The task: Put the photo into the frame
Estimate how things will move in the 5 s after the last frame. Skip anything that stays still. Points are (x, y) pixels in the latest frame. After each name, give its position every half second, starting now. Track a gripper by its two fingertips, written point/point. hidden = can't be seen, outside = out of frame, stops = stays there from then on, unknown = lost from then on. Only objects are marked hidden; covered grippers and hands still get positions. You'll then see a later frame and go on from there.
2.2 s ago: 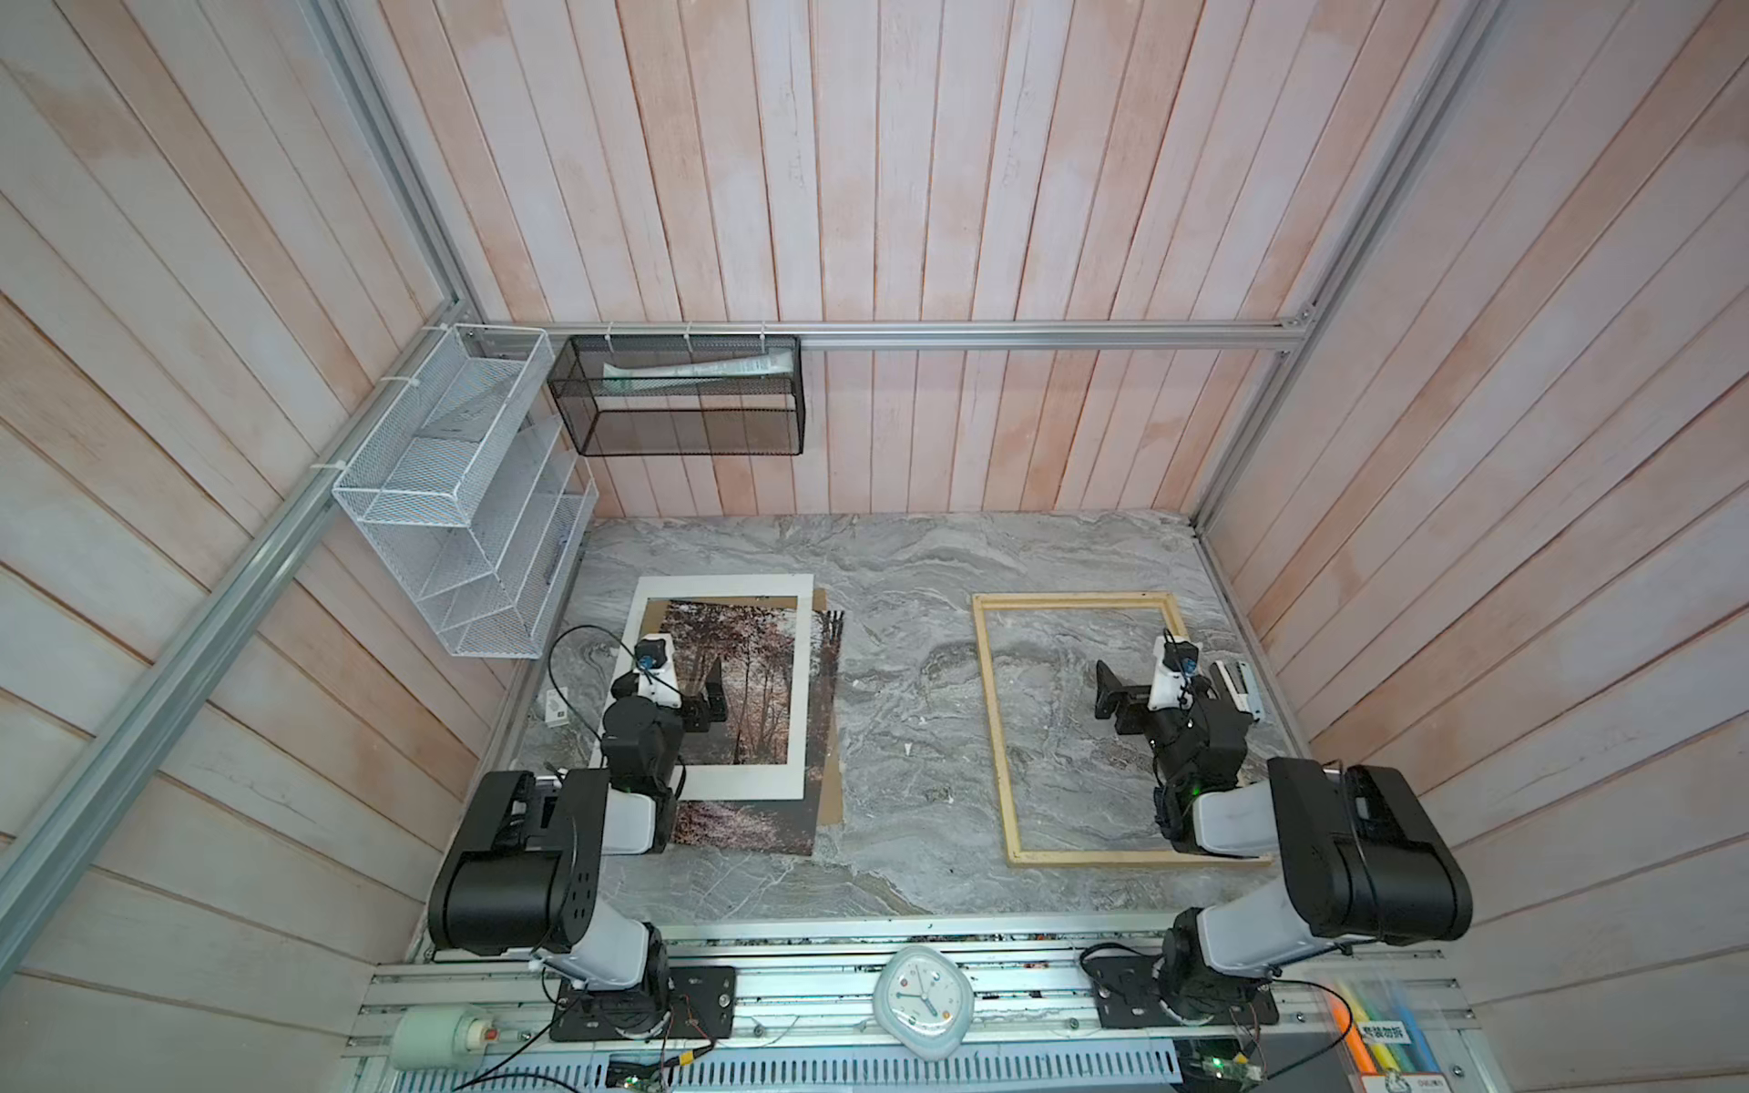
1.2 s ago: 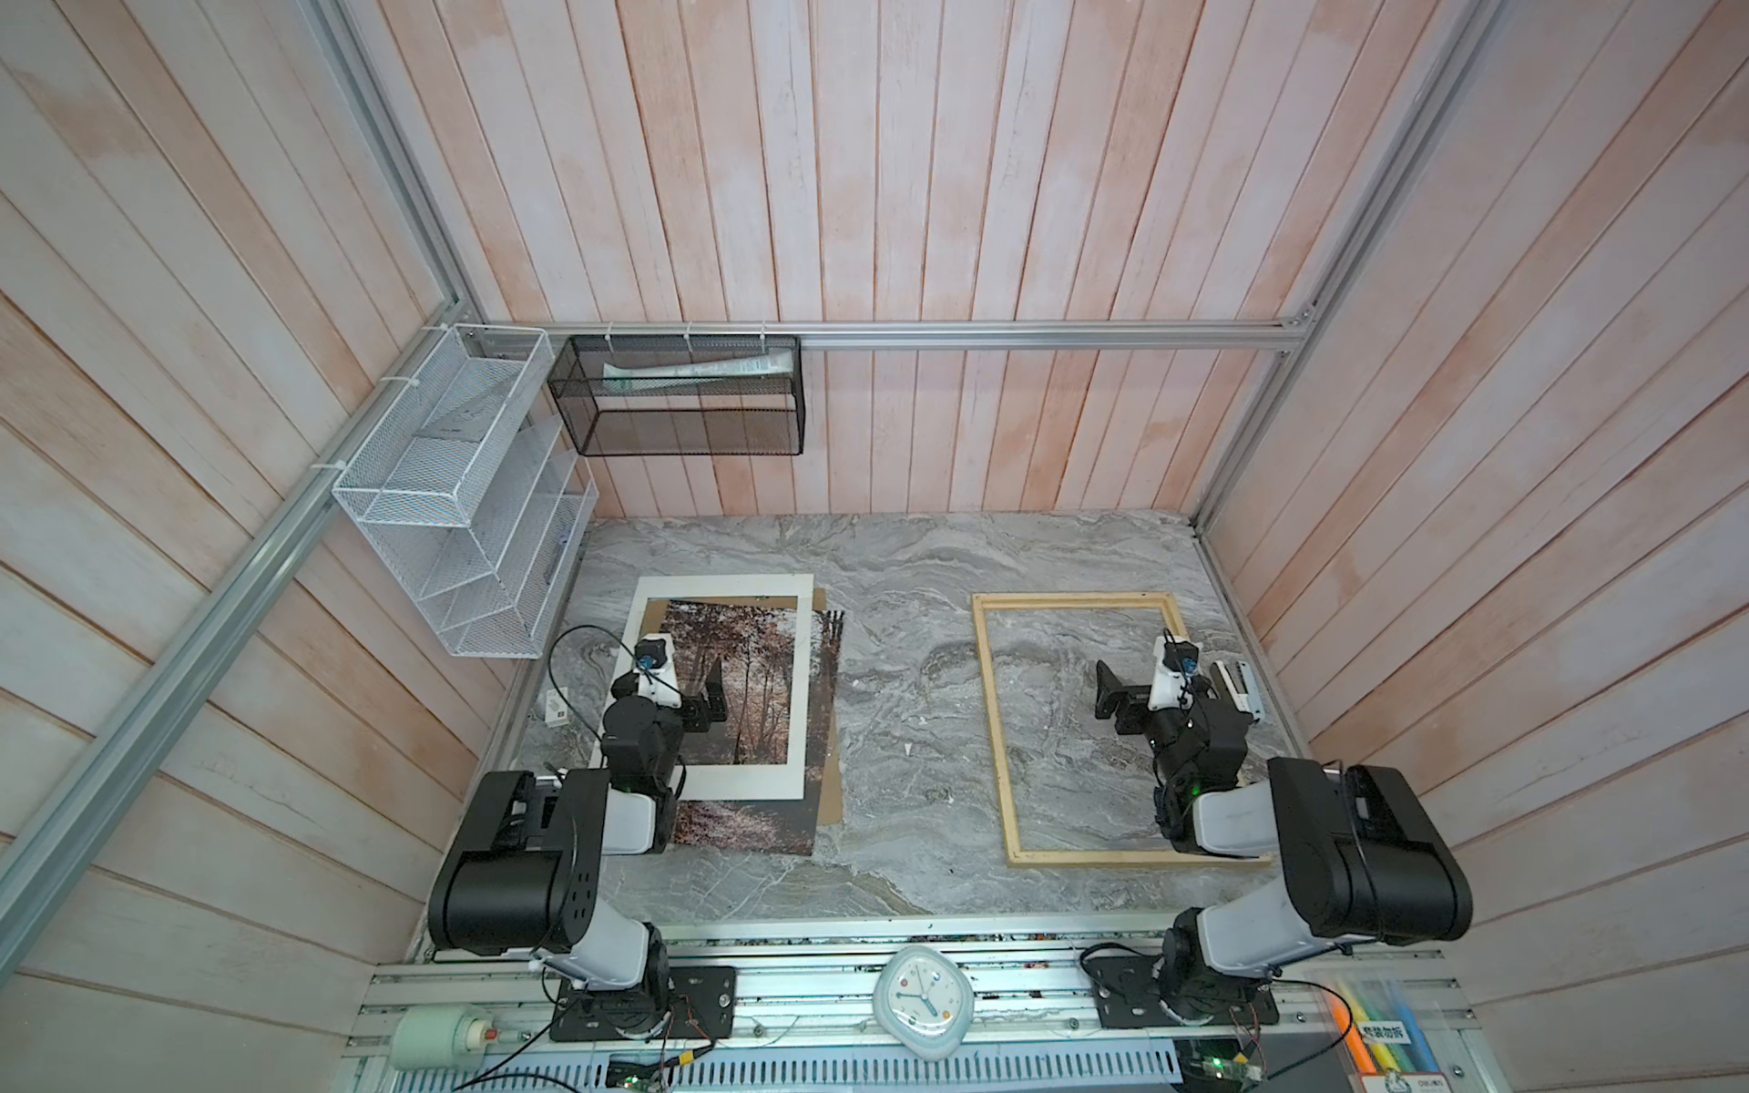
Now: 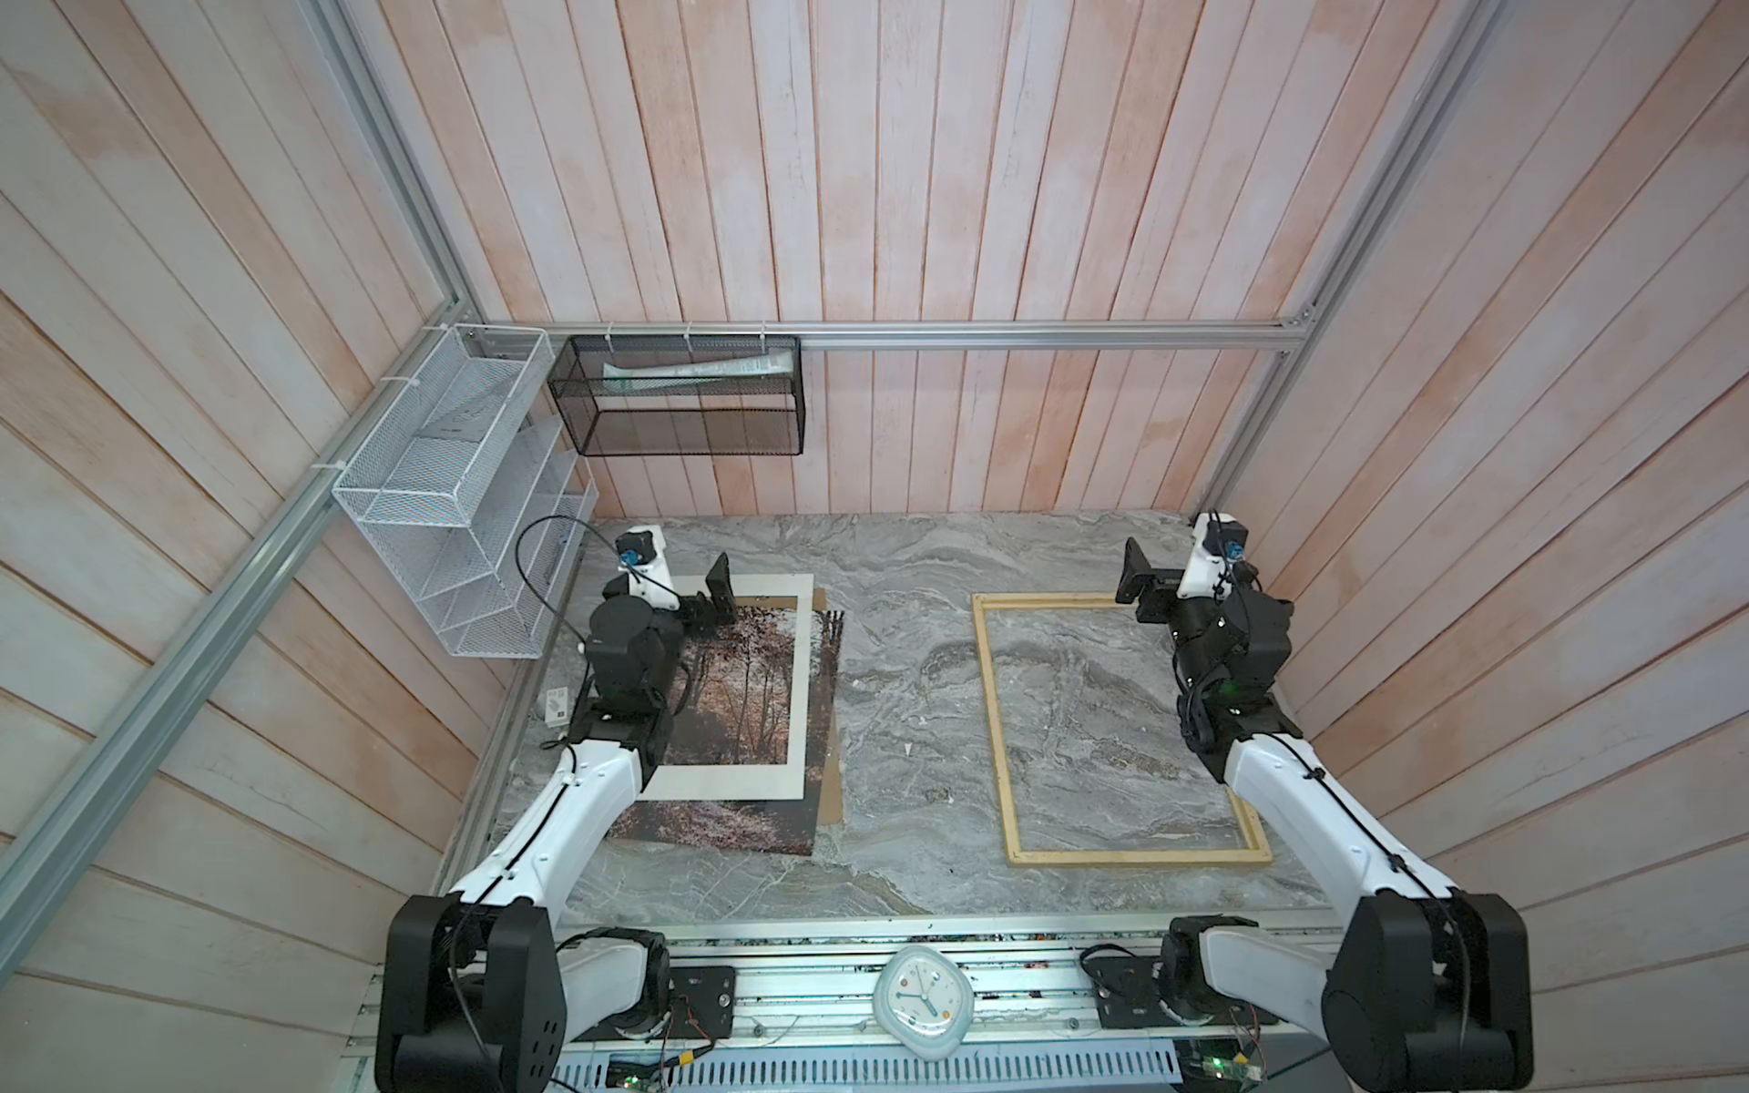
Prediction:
light wooden picture frame: (1104, 724) (1104, 724) (1104, 724) (1104, 724) (1080, 692) (1059, 667) stops
robot's left gripper: (655, 563)/(724, 559) (665, 587)/(733, 570) (683, 628)/(748, 608) (683, 630)/(748, 610) (681, 620)/(747, 600) (682, 626)/(748, 608) (679, 679)/(743, 655) (676, 737)/(737, 706) (679, 758)/(739, 728) (684, 768)/(742, 740) (687, 774)/(745, 746)
robot's right gripper: (1133, 542)/(1208, 544) (1078, 535)/(1139, 543) (989, 669)/(1019, 673) (985, 705)/(998, 706) (975, 673)/(985, 673) (948, 654)/(957, 655) (934, 658)/(960, 662) (933, 656)/(959, 658) (848, 669)/(871, 673) (818, 666)/(836, 673) (812, 669)/(830, 677)

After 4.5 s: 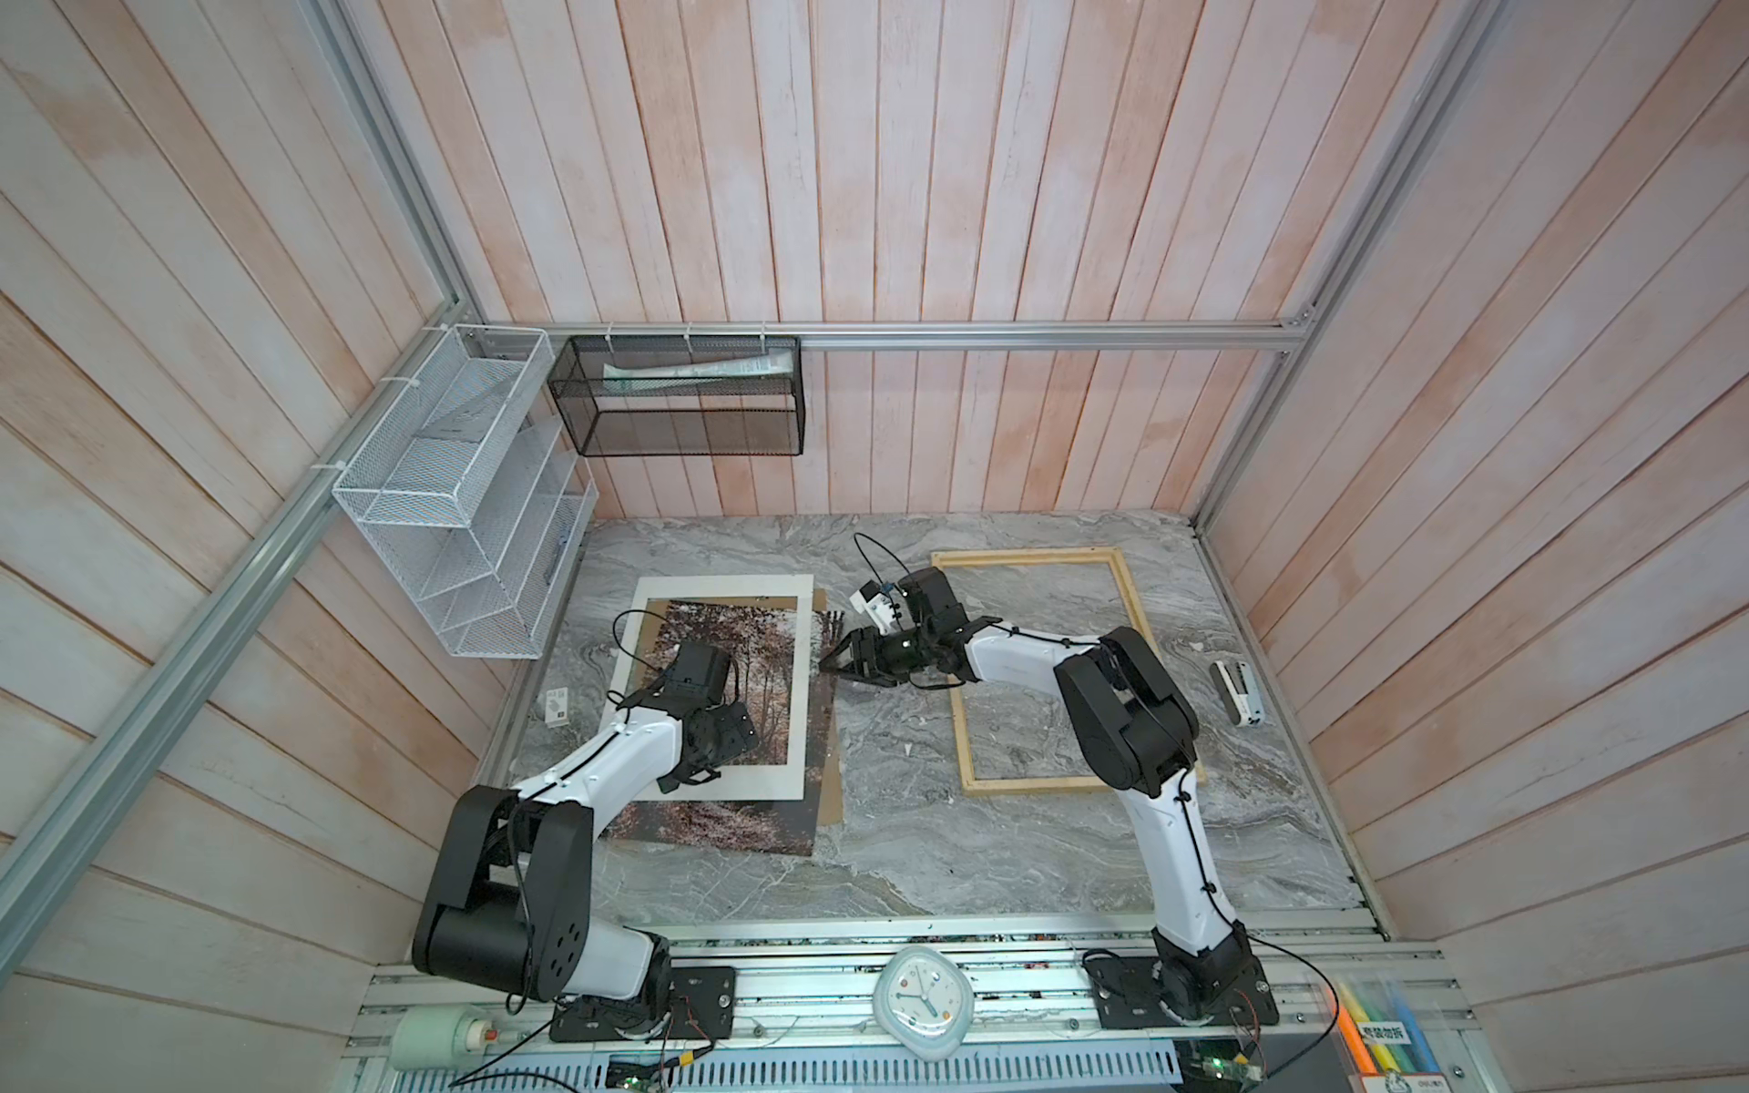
clear acrylic sheet: (716, 694) (716, 694) (716, 694) (716, 693) (714, 691) (713, 689) (713, 687) (713, 686) (713, 686) (712, 680) (739, 662)
robot's left gripper: (684, 768)/(742, 739) (687, 774)/(745, 746) (690, 771)/(747, 745) (696, 763)/(752, 737) (703, 756)/(758, 732) (706, 754)/(760, 730) (708, 753)/(762, 729) (712, 753)/(766, 728) (713, 756)/(767, 731) (705, 719)/(762, 694) (684, 659)/(745, 636)
robot's right gripper: (819, 667)/(838, 674) (812, 670)/(830, 678) (809, 668)/(824, 677) (811, 678)/(821, 688) (813, 687)/(819, 694) (808, 693)/(812, 697) (809, 693)/(812, 696) (806, 691)/(808, 694) (806, 692)/(806, 692) (806, 687)/(806, 688) (817, 649)/(817, 649)

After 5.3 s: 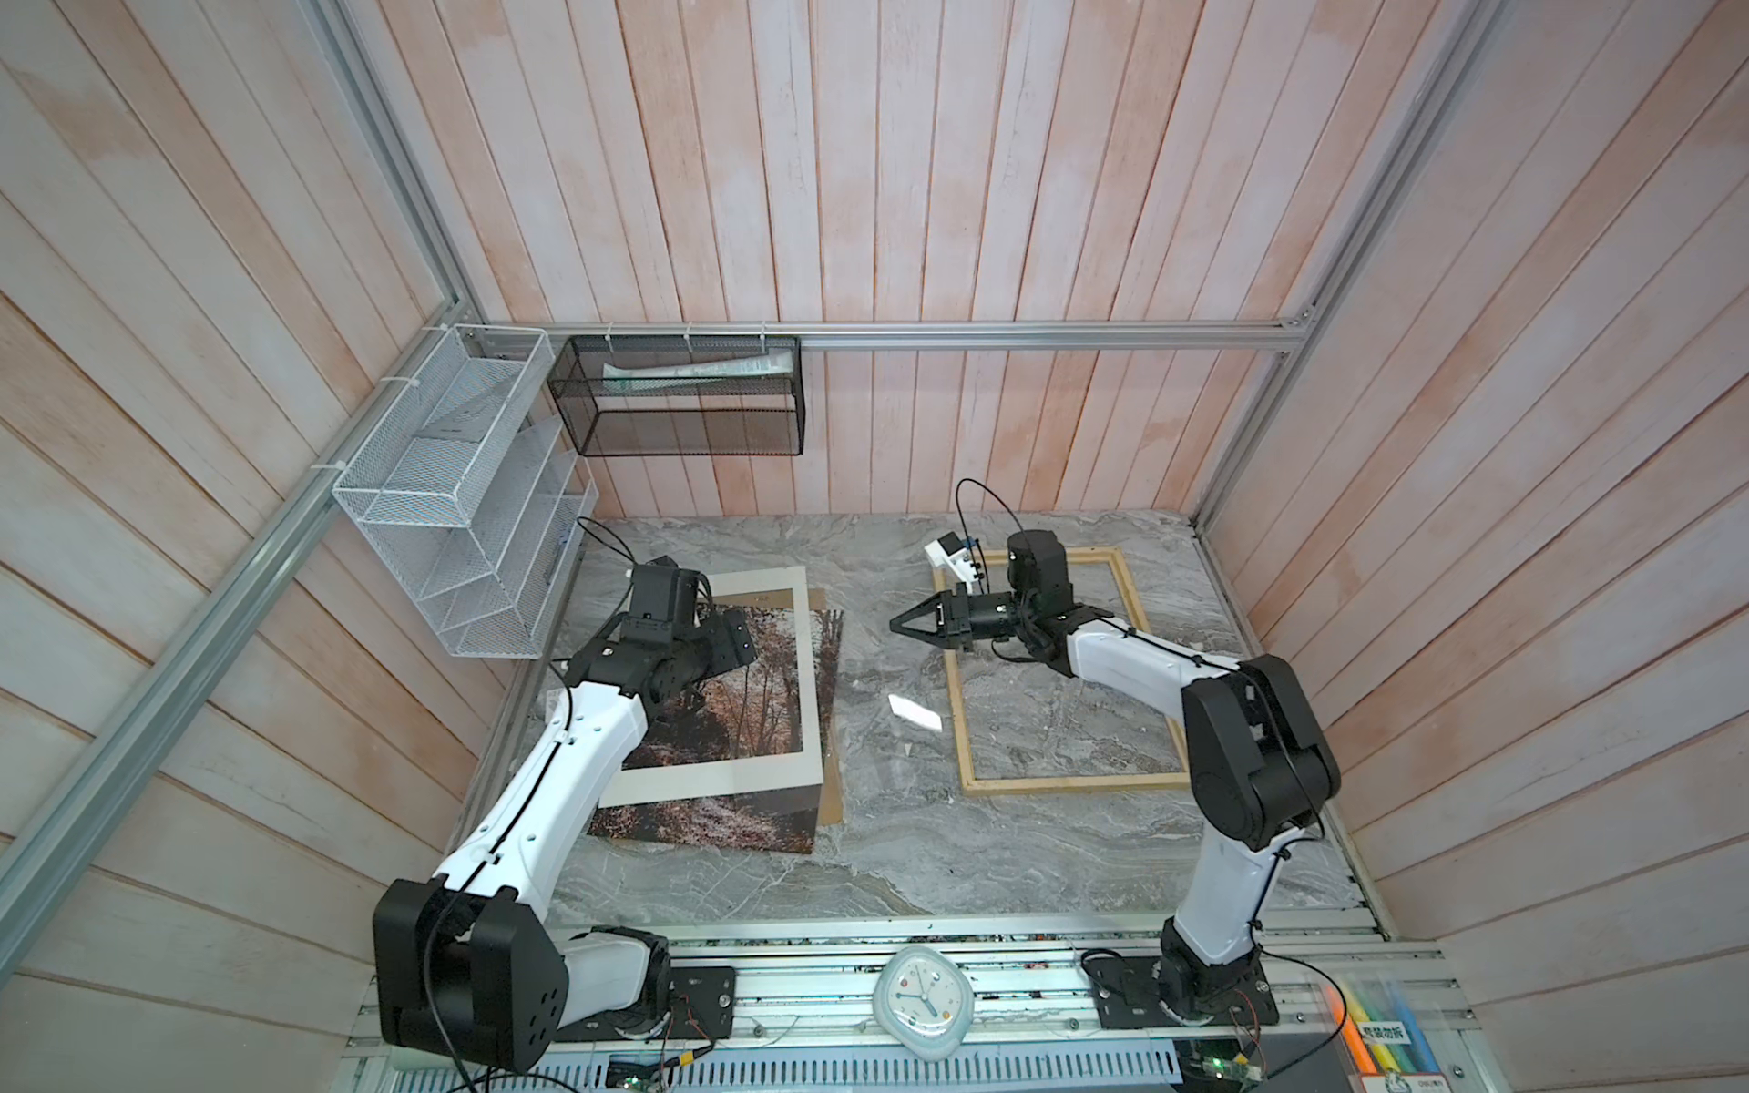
clear acrylic sheet: (795, 648) (858, 652) (920, 657) (948, 661) (952, 666) (956, 671) (965, 664) (989, 634) (1068, 601) stops
robot's left gripper: (686, 658)/(746, 635) (752, 667)/(804, 648) (825, 683)/(871, 669) (844, 679)/(889, 666) (868, 684)/(910, 672) (883, 690)/(926, 679) (898, 700)/(941, 689) (907, 696)/(952, 687) (924, 673)/(971, 671) (938, 671)/(964, 673) (917, 675)/(943, 678)
robot's right gripper: (891, 625)/(891, 625) (1018, 614)/(1018, 615) (1034, 645)/(1034, 645) (1055, 655)/(1055, 655) (1052, 659)/(1056, 664) (1046, 668)/(1053, 680) (1053, 656)/(1056, 662) (1080, 603)/(1080, 603) (1174, 552)/(1174, 552) (1199, 545)/(1199, 545) (1186, 552)/(1186, 552)

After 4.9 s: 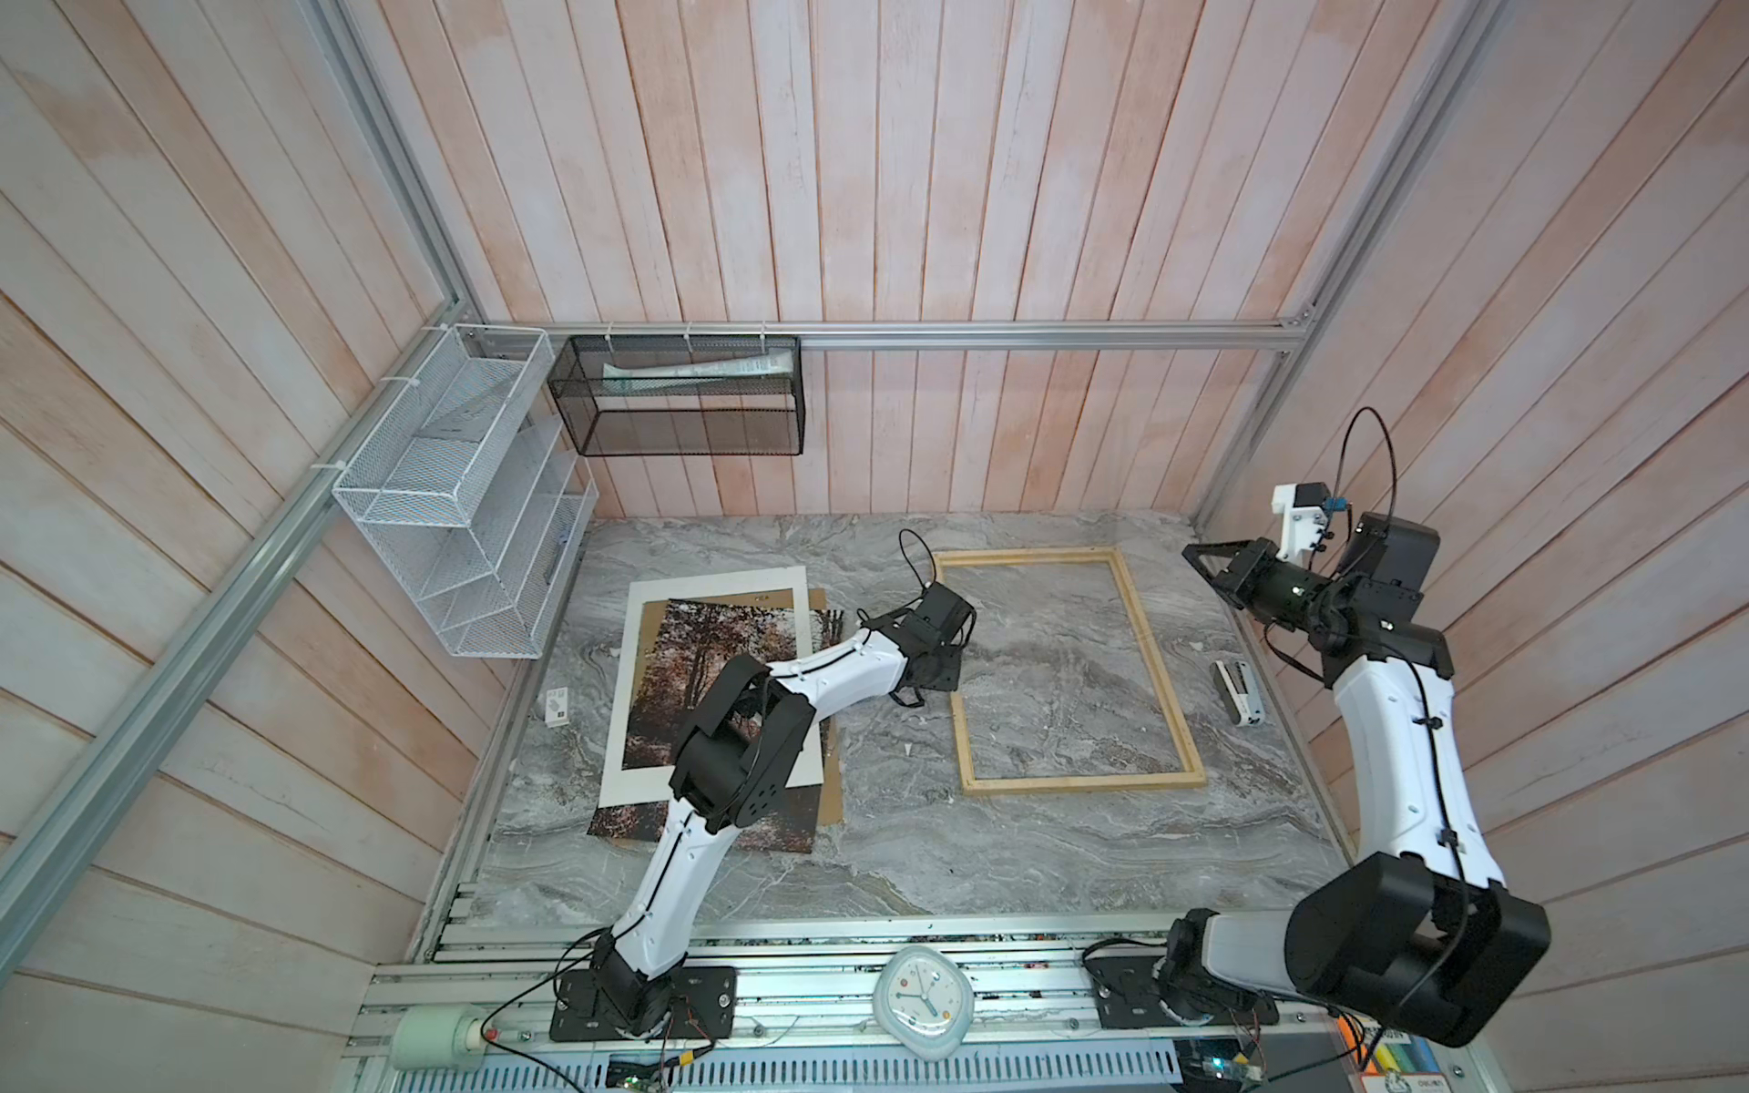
light wooden picture frame: (1055, 667) (1057, 667) (1058, 667) (1034, 669) (992, 682) (989, 683) (989, 683) (988, 683) stops
clear acrylic sheet: (1079, 596) (1082, 603) (1082, 607) (1057, 627) (999, 644) (983, 641) (975, 643) (971, 648) (968, 654) stops
robot's left gripper: (923, 667)/(946, 670) (934, 684)/(963, 687) (943, 683)/(967, 684) (922, 682)/(940, 683) (870, 696)/(889, 696) (867, 684)/(889, 683) (857, 680)/(881, 678) (855, 681)/(884, 679) (860, 686)/(888, 684) stops
robot's right gripper: (1188, 549)/(1188, 549) (1190, 554)/(1190, 554) (1191, 561)/(1192, 561) (1163, 596)/(1163, 596) (1093, 617)/(1093, 617) (1070, 618)/(1070, 618) (1056, 623)/(1056, 623) (1053, 630)/(1053, 630) (1048, 640)/(1048, 640) stops

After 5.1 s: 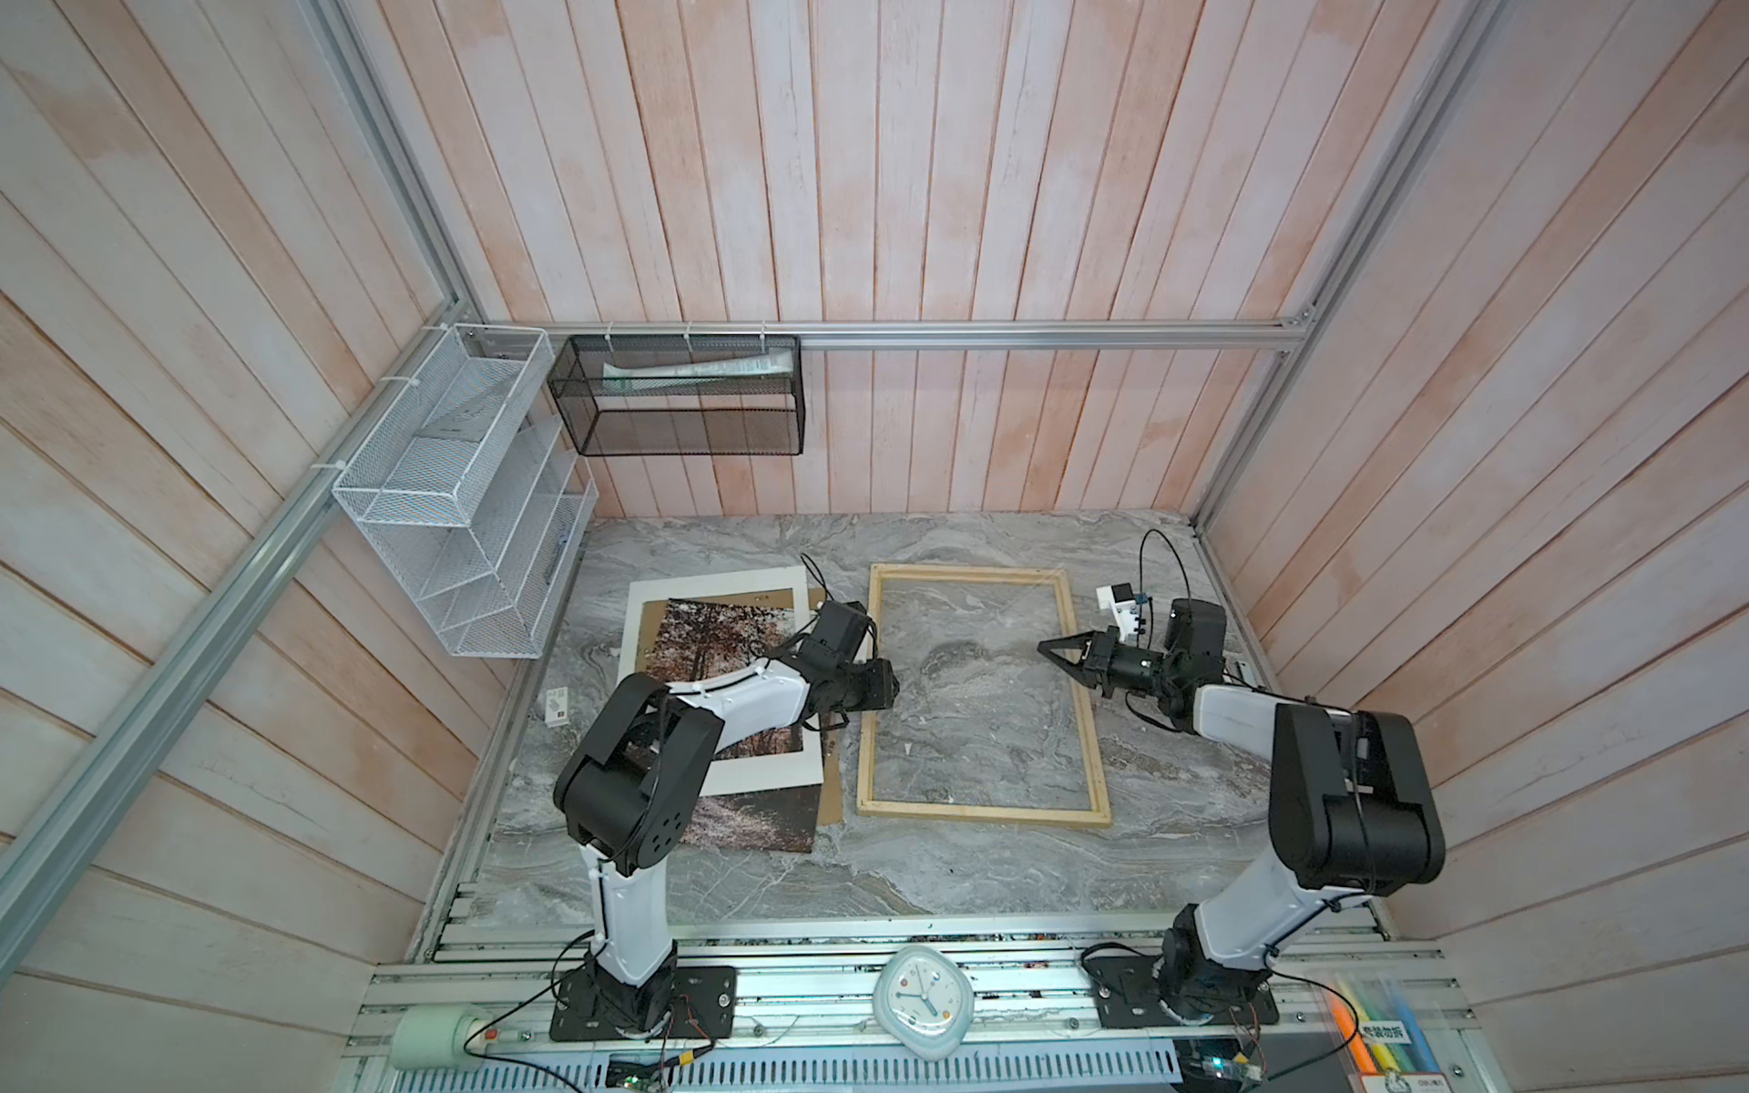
robot's right gripper: (1040, 647)/(1040, 647) (1039, 646)/(1039, 646) (1038, 647)/(1038, 647) (1032, 647)/(1032, 647) (1025, 654)/(1025, 654) (1024, 656)/(1024, 656) (1029, 654)/(1029, 654) (1042, 657)/(1042, 657) (1040, 659)/(1044, 667) (1036, 661)/(1046, 674) (1039, 668)/(1052, 680)

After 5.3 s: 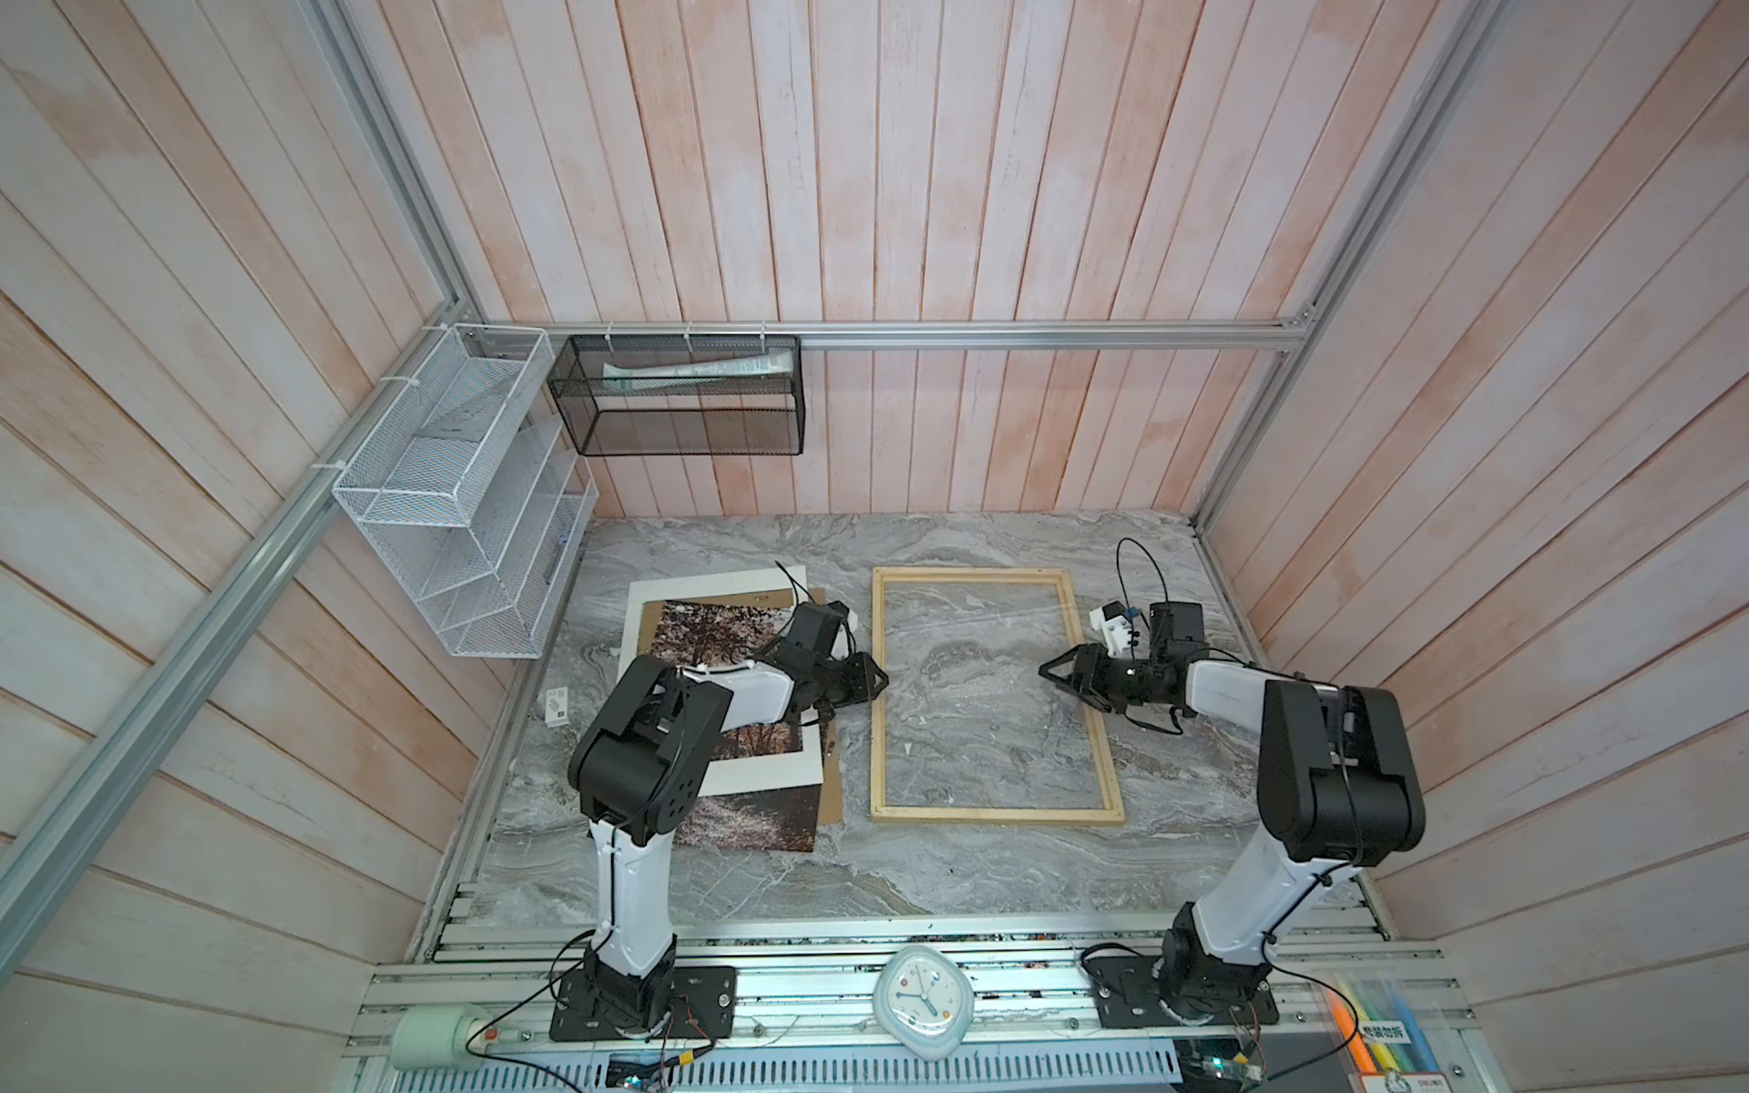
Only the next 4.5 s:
robot's right gripper: (1041, 671)/(1056, 683) (1044, 671)/(1063, 684) (1049, 674)/(1070, 688) (1057, 672)/(1080, 686) (1062, 674)/(1087, 687) (1070, 672)/(1095, 686) (1072, 672)/(1098, 686) (1079, 700)/(1104, 713) (1068, 747)/(1095, 762) (1050, 761)/(1078, 775)

